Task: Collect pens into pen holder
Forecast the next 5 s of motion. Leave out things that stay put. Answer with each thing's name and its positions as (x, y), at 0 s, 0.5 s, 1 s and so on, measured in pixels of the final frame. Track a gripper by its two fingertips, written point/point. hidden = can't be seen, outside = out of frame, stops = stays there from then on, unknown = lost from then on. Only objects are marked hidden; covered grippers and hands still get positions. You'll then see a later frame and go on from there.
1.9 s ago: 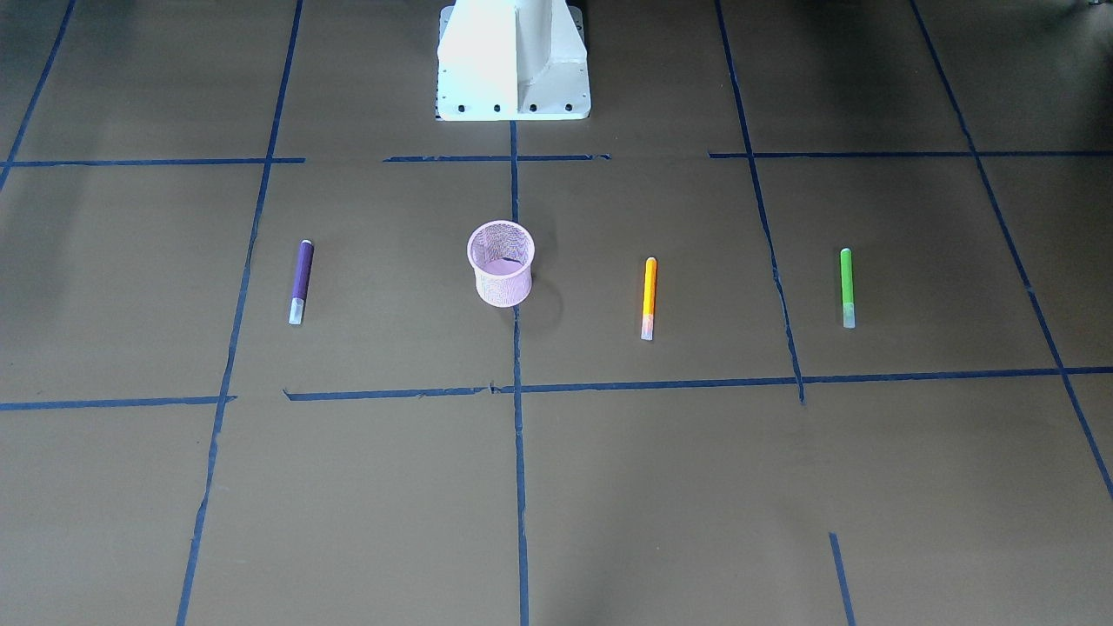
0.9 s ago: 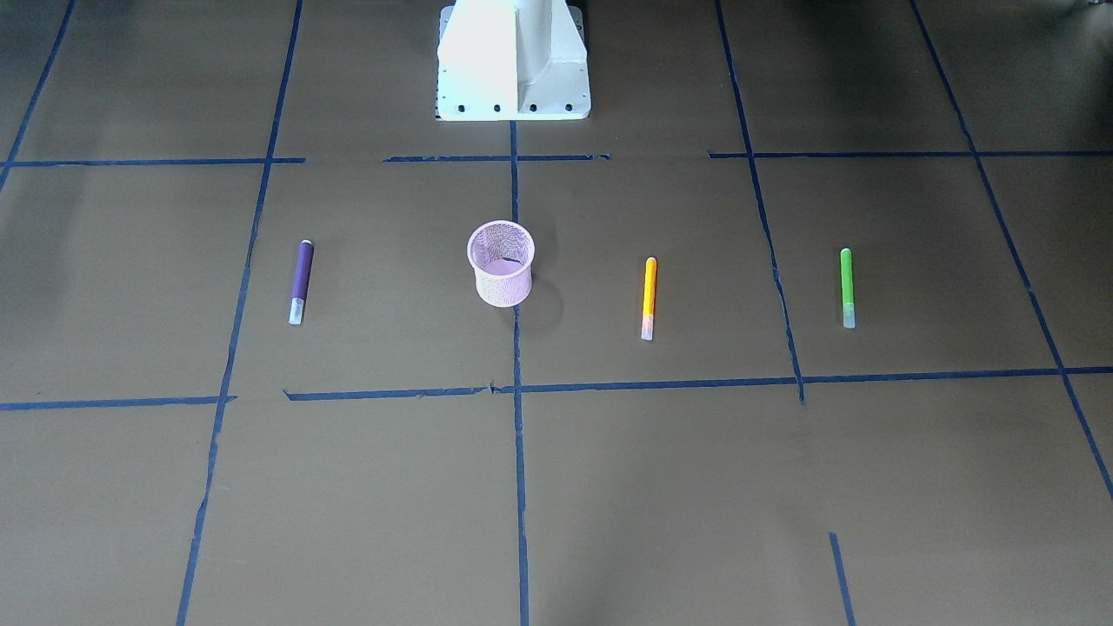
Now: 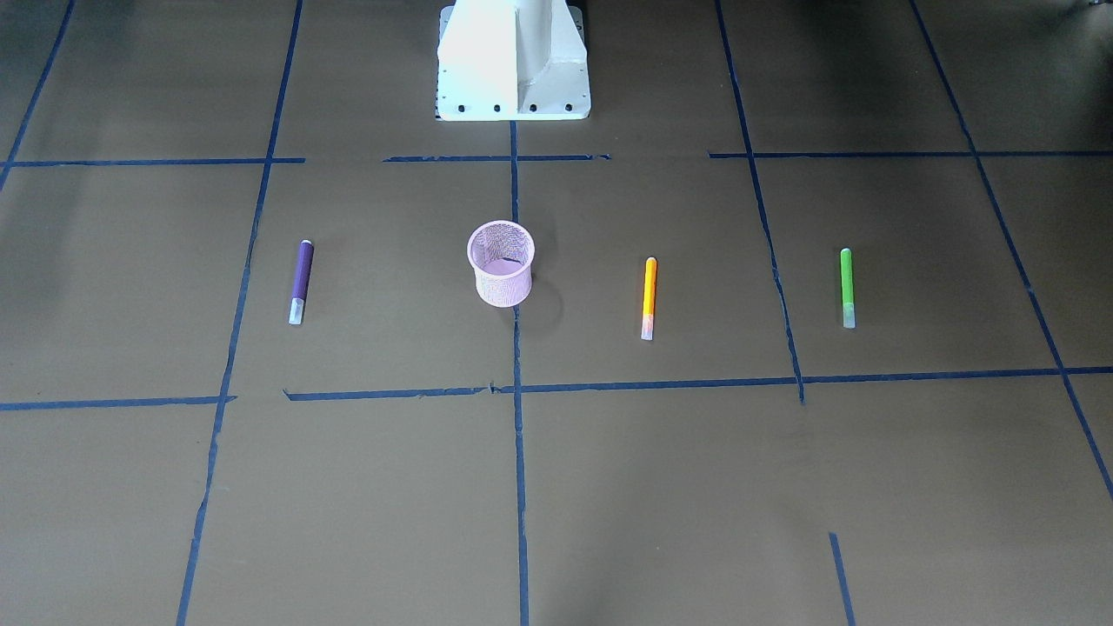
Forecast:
green highlighter pen: (847, 287) (847, 287) (847, 287) (847, 287) (847, 287) (847, 287) (847, 287) (847, 287) (829, 284) (785, 277) (740, 270)
robot's left gripper: outside outside/(1064, 161) (1016, 261)/(961, 240) (921, 281)/(862, 266) (880, 280)/(823, 267) (874, 287)/(821, 277) (869, 292)/(822, 283) (861, 293)/(823, 286) (851, 293)/(828, 289) (840, 303)/(830, 300) (785, 288)/(774, 284)

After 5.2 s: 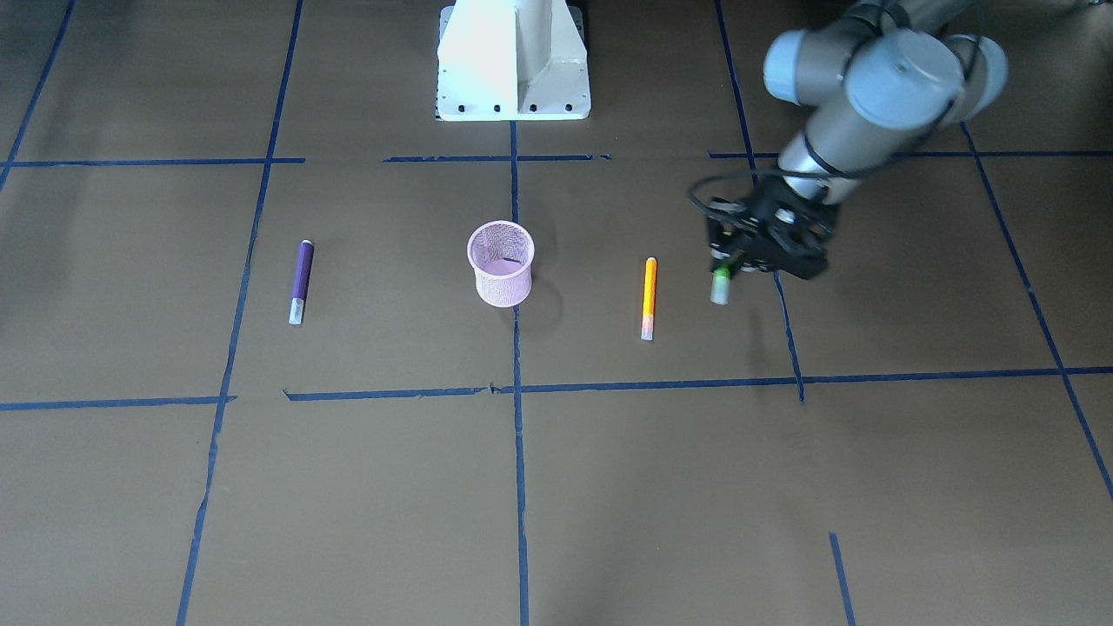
green highlighter pen: (723, 268) (619, 245) (514, 223) (501, 224) (496, 227) (498, 237) (502, 247) (505, 258) stops
robot's left gripper: (730, 275)/(719, 270) (577, 247)/(565, 239) (508, 237)/(496, 230) (495, 239)/(483, 233) (496, 244)/(480, 237) (523, 254)/(469, 231) (558, 265)/(494, 239) (674, 251)/(606, 236) (753, 230)/(685, 216) (760, 228)/(692, 214) (762, 228)/(694, 214)

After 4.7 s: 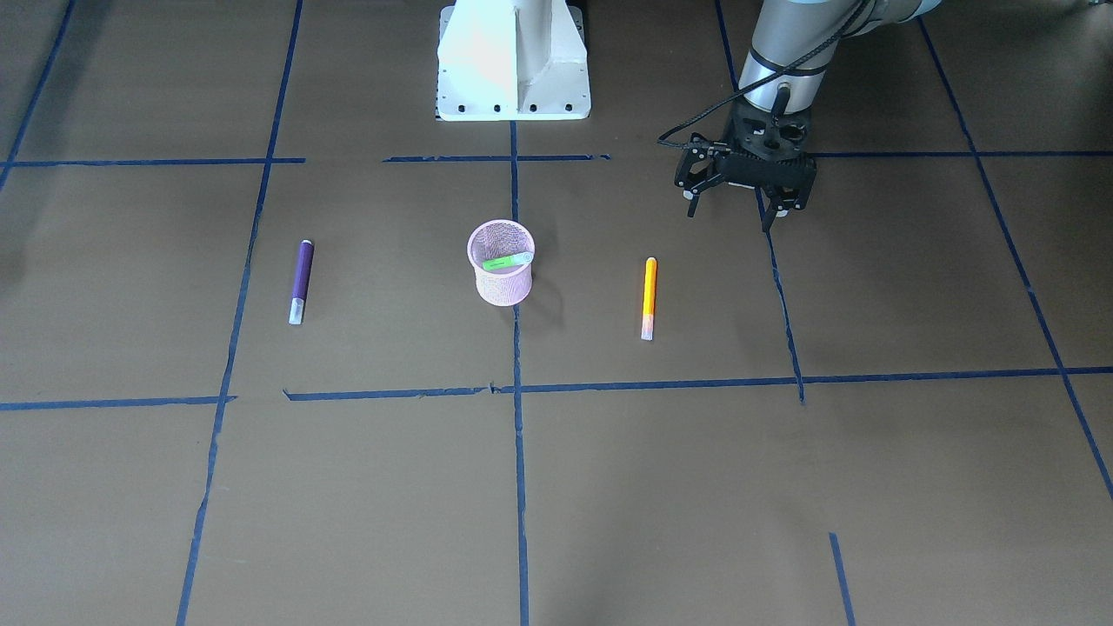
yellow highlighter pen: hidden hidden hidden hidden hidden (38, 277) (177, 257) (316, 237) (449, 218) (464, 226) (480, 235)
robot's right gripper: outside outside outside outside outside (29, 276)/(17, 280) (186, 267)/(175, 272) (367, 245)/(357, 250) (457, 220)/(446, 225) (479, 222)/(468, 226) (493, 237)/(475, 242)

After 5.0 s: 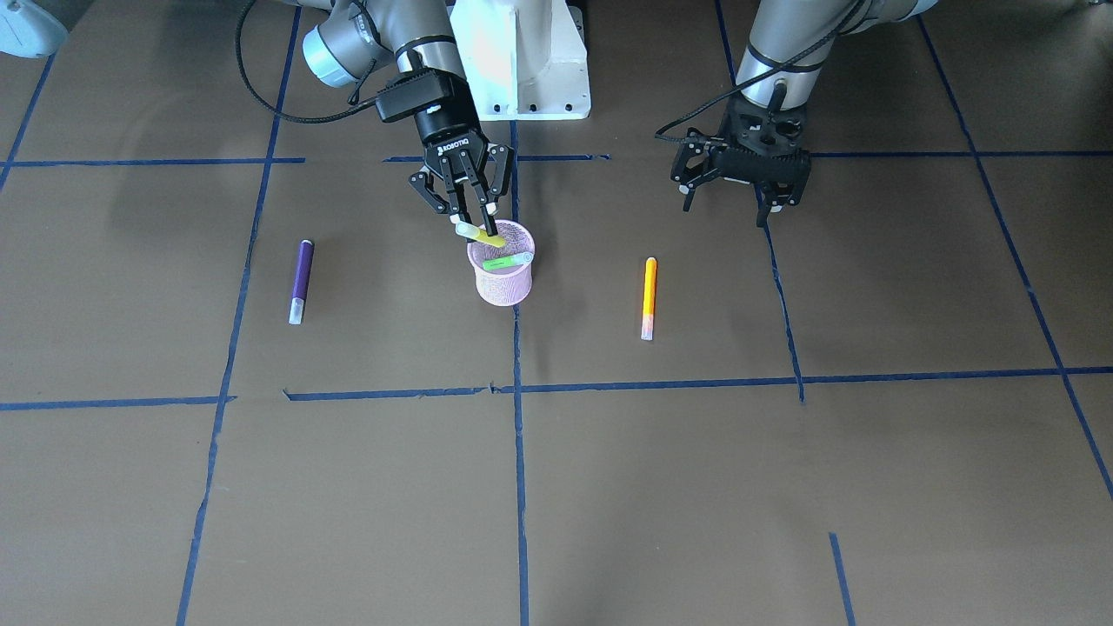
yellow highlighter pen: (480, 235) (488, 245) (496, 255) (503, 265) stops
orange highlighter pen: (649, 297) (649, 297) (649, 297) (649, 297) (649, 297) (650, 297) (651, 297) (652, 296) (628, 282) (604, 267) (577, 253)
robot's left gripper: (752, 226)/(685, 211) (724, 248)/(659, 233) (699, 271)/(639, 254) (690, 291)/(634, 274) (683, 298)/(629, 283) (676, 306)/(630, 295) (666, 310)/(632, 301) (656, 306)/(644, 303) (647, 303)/(637, 299) (616, 283)/(605, 279) (576, 258)/(563, 255)
robot's right gripper: (493, 237)/(475, 243) (514, 213)/(458, 232) (479, 182)/(419, 207) (431, 187)/(374, 209) (364, 202)/(308, 220) (322, 203)/(266, 219) (269, 195)/(216, 210) (264, 194)/(211, 209) (257, 192)/(204, 208) (240, 191)/(187, 207) (238, 199)/(186, 213)

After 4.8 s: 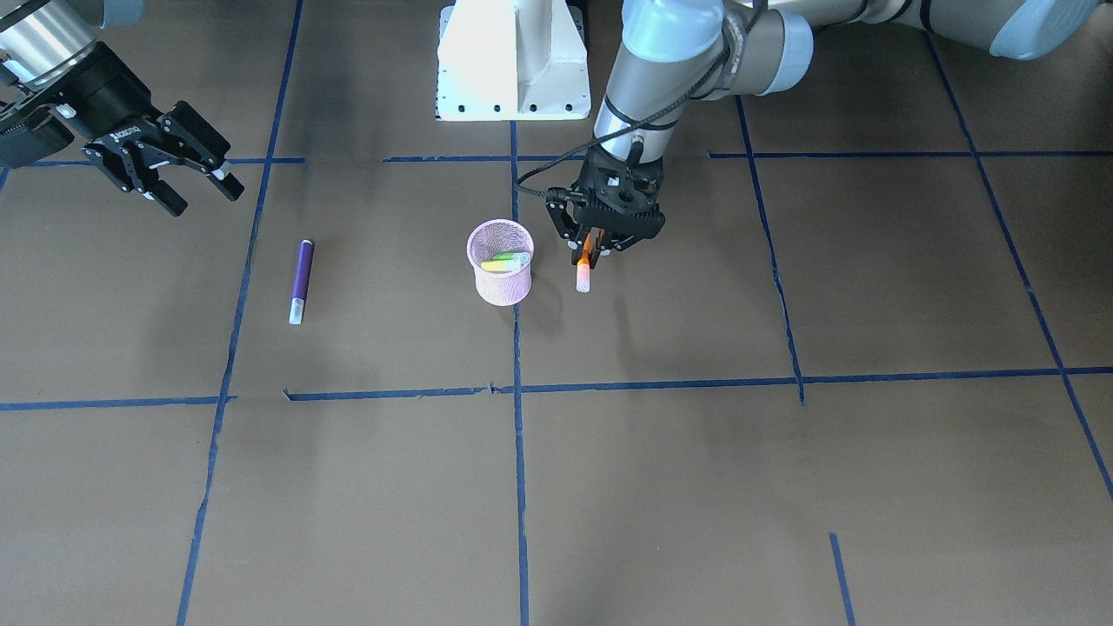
orange highlighter pen: (588, 257) (554, 244) (521, 231) (515, 226) (512, 221) (496, 258) stops
robot's left gripper: (588, 264)/(576, 261) (540, 247)/(527, 243) (515, 238)/(502, 235) (514, 236)/(502, 233) (513, 235)/(499, 231) (533, 233)/(479, 218) (547, 218)/(484, 198) (620, 250)/(561, 231) (709, 259)/(649, 241) (721, 259)/(660, 242) (720, 259)/(659, 241)
robot's right gripper: (238, 196)/(185, 211) (239, 203)/(186, 217) (239, 210)/(186, 223) (238, 214)/(185, 226) (237, 213)/(184, 226) (238, 210)/(185, 223) (242, 223)/(189, 233) (278, 250)/(221, 252) (317, 262)/(253, 262) (327, 277)/(269, 278) (328, 274)/(277, 275)

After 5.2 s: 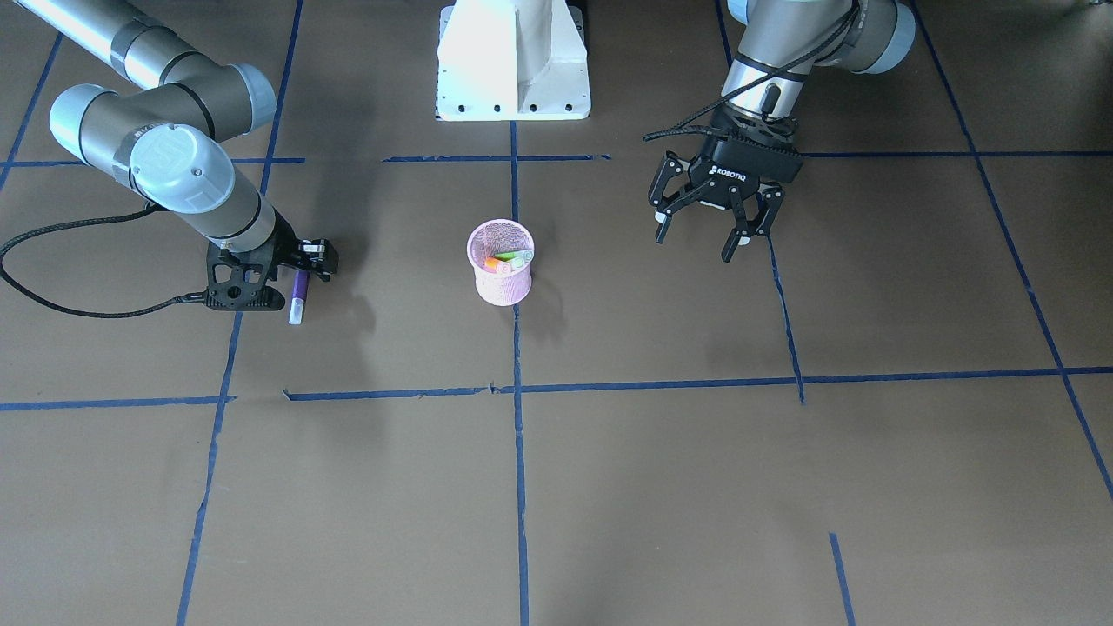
purple highlighter pen: (301, 282) (305, 281) (308, 280) (319, 277) (354, 267) (388, 256) (425, 241) (461, 227) (482, 241) (503, 256) (503, 256)
robot's left gripper: (721, 259)/(660, 241) (722, 258)/(660, 241) (723, 258)/(660, 240) (723, 258)/(660, 240) (723, 257)/(660, 239) (723, 257)/(660, 239) (724, 257)/(661, 239) (724, 256)/(659, 237) (724, 255)/(659, 237) (724, 254)/(659, 235) (750, 258)/(686, 241)
robot's right gripper: (326, 275)/(278, 275) (324, 277)/(279, 277) (325, 281)/(287, 280) (321, 278)/(307, 277) (348, 268)/(337, 268) (419, 246)/(408, 246) (463, 234)/(452, 234) (469, 230)/(457, 231) (471, 232)/(455, 233) (475, 234)/(451, 235) (483, 213)/(452, 216)

